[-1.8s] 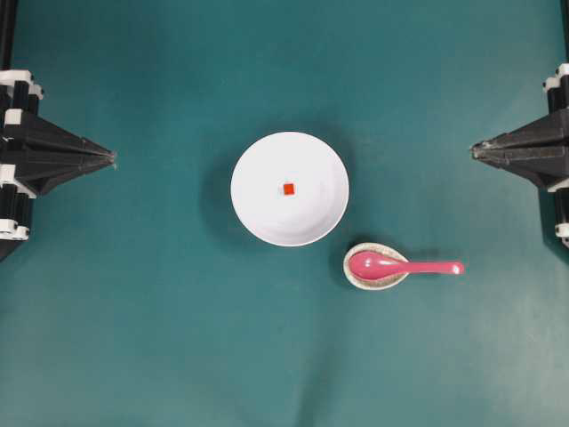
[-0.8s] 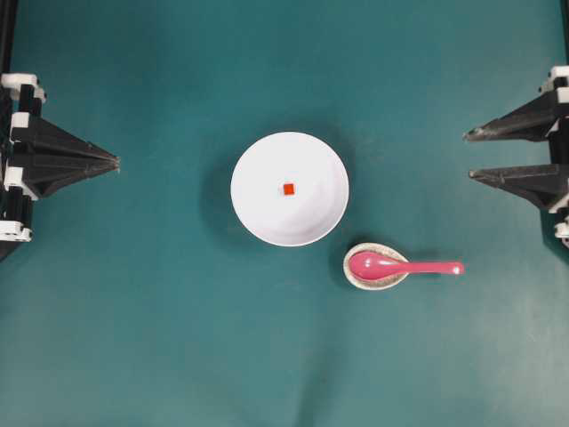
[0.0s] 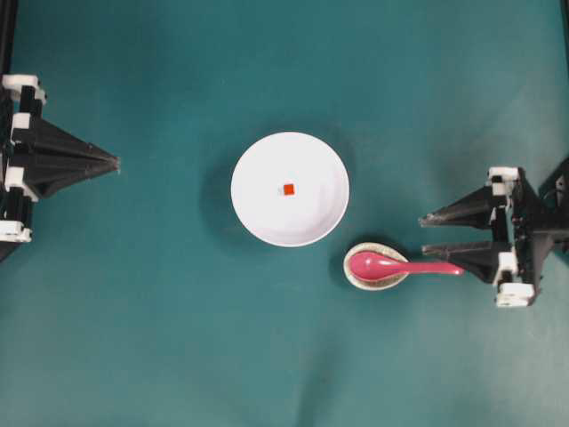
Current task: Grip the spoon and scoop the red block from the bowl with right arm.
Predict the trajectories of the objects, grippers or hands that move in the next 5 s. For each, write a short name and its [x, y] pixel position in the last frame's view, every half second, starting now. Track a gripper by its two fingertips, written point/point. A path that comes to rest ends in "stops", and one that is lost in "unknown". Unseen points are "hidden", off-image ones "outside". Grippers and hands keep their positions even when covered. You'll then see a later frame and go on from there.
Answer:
pink spoon: [398, 266] [398, 266] [398, 266] [398, 266] [398, 266] [398, 267] [395, 264] [376, 216] [356, 186] [338, 193] [309, 181]
small red block: [289, 189] [289, 189] [289, 189] [289, 189] [289, 189] [289, 189] [289, 189] [289, 189] [289, 189] [289, 189] [269, 190]
robot's right gripper: [435, 262]/[431, 210] [433, 282]/[431, 232] [432, 295]/[429, 246] [430, 295]/[428, 249] [430, 287]/[429, 251] [430, 284]/[429, 254] [434, 286]/[431, 253] [402, 228]/[404, 200] [377, 193]/[384, 167] [352, 199]/[357, 170] [325, 192]/[330, 164]

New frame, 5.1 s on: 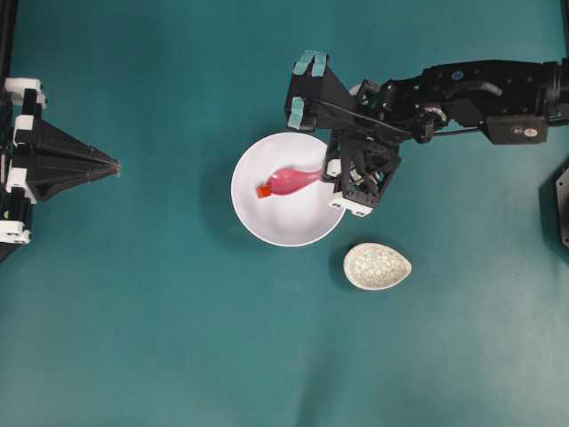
pink spoon: [303, 179] [306, 197] [291, 194] [323, 206] [333, 205] [318, 194] [295, 183] [286, 181] [310, 177] [304, 157] [299, 151]
small red block: [265, 190] [269, 203] [274, 182] [301, 189] [292, 191] [281, 189] [263, 183] [257, 181] [281, 174] [272, 154] [266, 149]
robot's right gripper: [321, 191]/[327, 163] [324, 210]/[328, 181] [312, 208]/[316, 178] [341, 216]/[346, 188] [352, 212]/[358, 183] [345, 205]/[350, 176] [309, 194]/[315, 165] [302, 193]/[308, 165] [338, 197]/[343, 166] [340, 174]/[343, 139] [334, 169]/[338, 133]

